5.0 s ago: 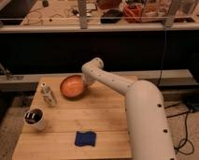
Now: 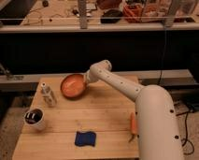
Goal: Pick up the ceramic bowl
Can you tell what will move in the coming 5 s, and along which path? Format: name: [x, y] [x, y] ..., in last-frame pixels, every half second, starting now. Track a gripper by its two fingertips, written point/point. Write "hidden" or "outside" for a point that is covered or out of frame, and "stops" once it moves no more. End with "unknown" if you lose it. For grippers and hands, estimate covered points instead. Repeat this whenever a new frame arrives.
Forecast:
reddish-brown ceramic bowl: [74, 86] [74, 86] [75, 87] [75, 87] [76, 87] [76, 87] [77, 87] [77, 88] stops
robot's right gripper: [88, 82]/[86, 82] [87, 82]/[86, 82] [87, 83]/[86, 82] [87, 83]/[86, 83] [88, 83]/[86, 83] [88, 82]/[87, 82] [88, 82]/[87, 82] [89, 82]/[88, 82] [90, 83]/[89, 83] [91, 83]/[90, 83] [92, 83]/[90, 83]

